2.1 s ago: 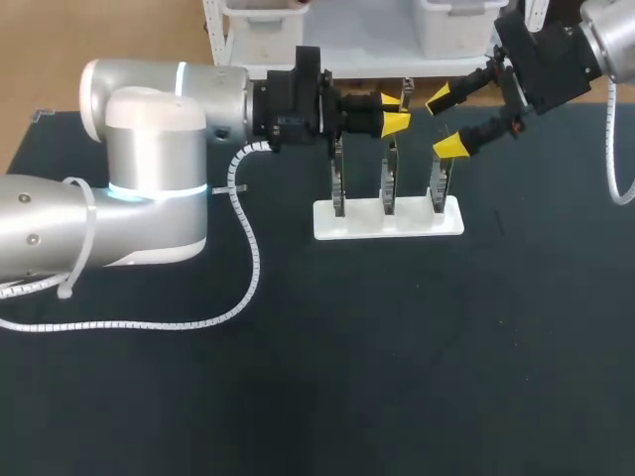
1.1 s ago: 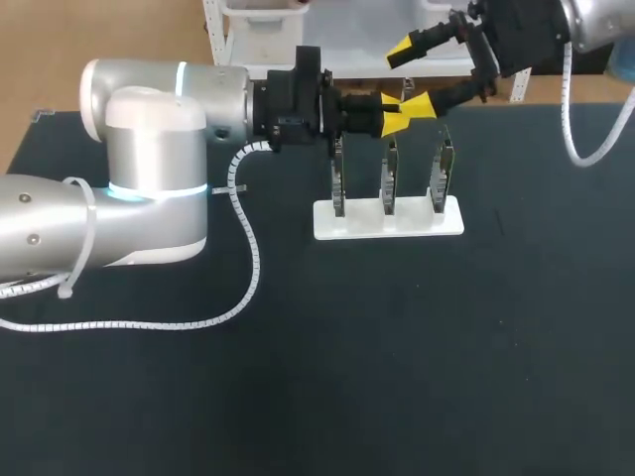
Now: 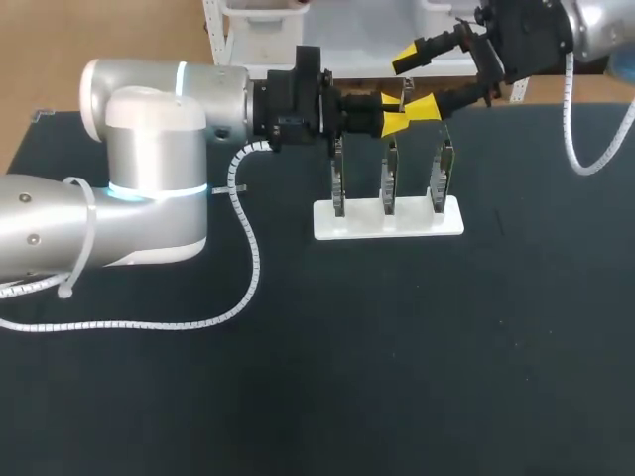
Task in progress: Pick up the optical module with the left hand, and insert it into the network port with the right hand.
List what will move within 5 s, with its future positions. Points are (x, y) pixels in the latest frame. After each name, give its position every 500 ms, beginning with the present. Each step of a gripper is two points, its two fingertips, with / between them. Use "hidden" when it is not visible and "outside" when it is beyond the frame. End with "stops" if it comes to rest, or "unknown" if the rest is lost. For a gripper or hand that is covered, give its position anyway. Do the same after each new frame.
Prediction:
small silver optical module: (406, 96) (405, 97) (404, 97) (404, 100) (405, 102) (405, 103) (405, 103) (405, 103) (404, 108) (401, 126) (397, 128)
robot's left gripper: (406, 111)/(407, 117) (406, 111)/(407, 117) (406, 111)/(407, 117) (406, 110)/(407, 118) (403, 93)/(409, 136) (392, 96)/(398, 139) (375, 92)/(379, 135) (362, 86)/(366, 128) stops
robot's right gripper: (407, 110)/(394, 69) (406, 107)/(392, 67) (401, 93)/(397, 80) (400, 90)/(398, 83) (400, 90)/(398, 83) (400, 90)/(398, 83) (400, 90)/(398, 83) (400, 90)/(398, 83) (402, 98)/(400, 92) (395, 117)/(392, 112) (391, 118)/(388, 112)

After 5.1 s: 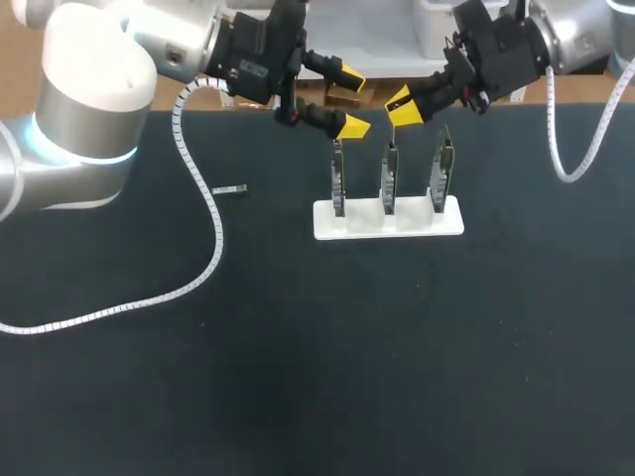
robot's right gripper: (391, 117)/(389, 111) (391, 122)/(388, 117) (387, 122)/(384, 116) (388, 119)/(386, 114) (388, 117)/(386, 111) (388, 118)/(386, 113) (387, 120)/(385, 114) (388, 119)/(386, 114) (387, 124)/(385, 118) (387, 129)/(385, 123) (390, 132)/(379, 101)

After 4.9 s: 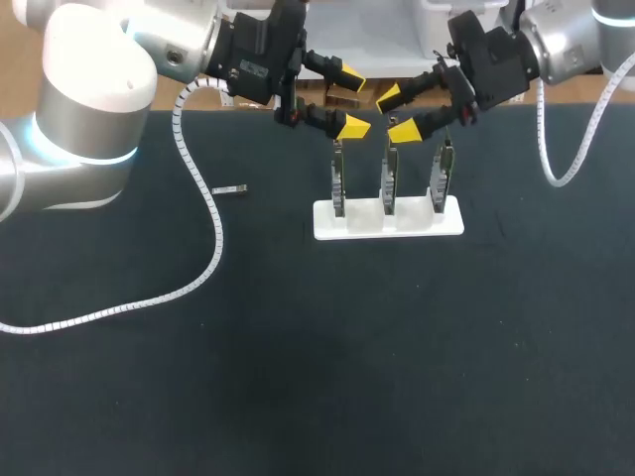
small silver optical module: (393, 135) (393, 135) (393, 135) (393, 138) (393, 146) (392, 153) stops
robot's right gripper: (390, 133)/(380, 107) (394, 115)/(383, 86) (390, 101)/(389, 99) (391, 115)/(390, 115) (390, 123)/(390, 123) (390, 135)/(390, 134) (392, 139)/(392, 139) (395, 124)/(393, 121) (423, 123)/(411, 95) (466, 120)/(450, 84) (508, 125)/(489, 85)

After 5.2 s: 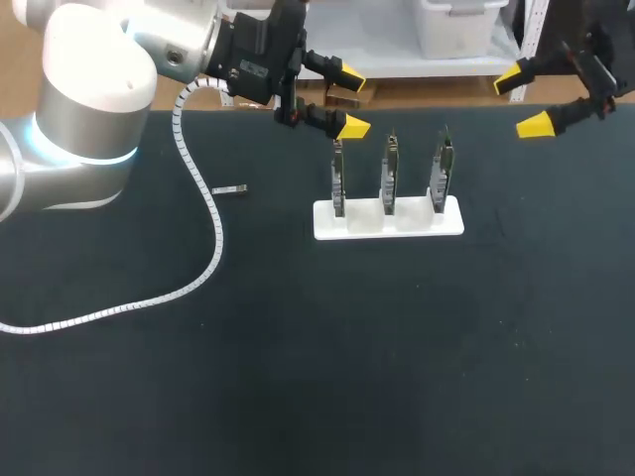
robot's left gripper: (361, 86)/(364, 128) (361, 86)/(364, 128) (326, 81)/(331, 127) (249, 124)/(261, 165) (225, 145)/(238, 178) (220, 138)/(234, 176) (211, 134)/(213, 173) (224, 150)/(224, 183) (229, 153)/(230, 181) (219, 155)/(225, 186) (218, 164)/(224, 196)

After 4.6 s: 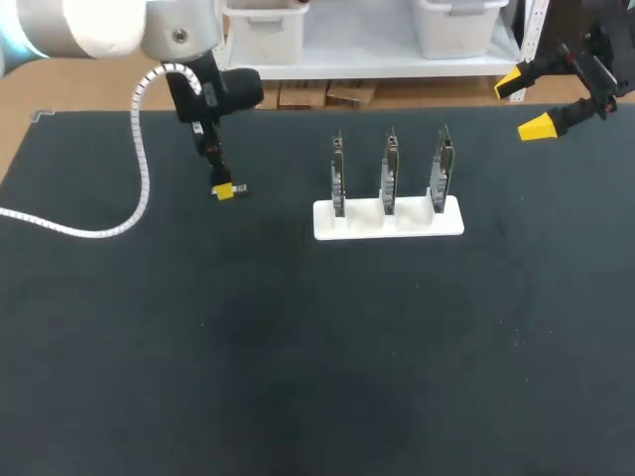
small silver optical module: (229, 189) (229, 189) (229, 189) (229, 189) (229, 189) (229, 189) (229, 189) (229, 189) (229, 189) (233, 191) (252, 143)
robot's left gripper: (217, 163)/(225, 194) (216, 166)/(223, 199) (212, 174)/(221, 207) (210, 174)/(215, 208) (218, 172)/(222, 205) (216, 178)/(220, 211) (216, 174)/(221, 207) (219, 177)/(224, 210) (218, 186)/(221, 202) (223, 195)/(224, 199) (243, 150)/(243, 154)

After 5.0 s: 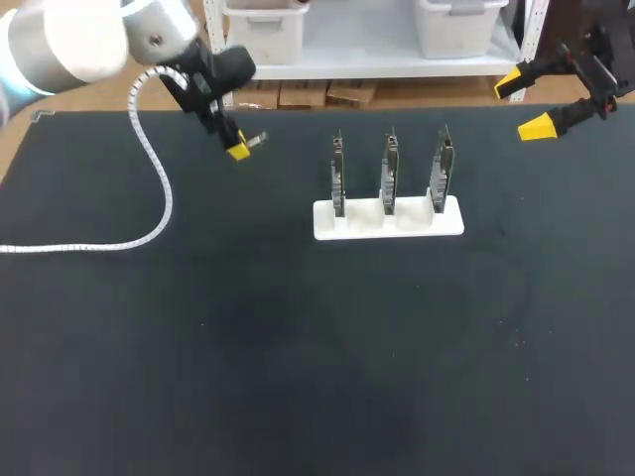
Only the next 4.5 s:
small silver optical module: (252, 143) (260, 120) (262, 109) (267, 119) (291, 130) (321, 120) (358, 90) (384, 91) (407, 101) (412, 103)
robot's left gripper: (243, 150)/(243, 154) (259, 112)/(258, 118) (258, 116)/(257, 123) (256, 118)/(255, 125) (293, 148)/(292, 155) (327, 120)/(327, 129) (361, 92)/(361, 101) (384, 103)/(384, 110) (413, 114)/(411, 122) (412, 114)/(411, 121)

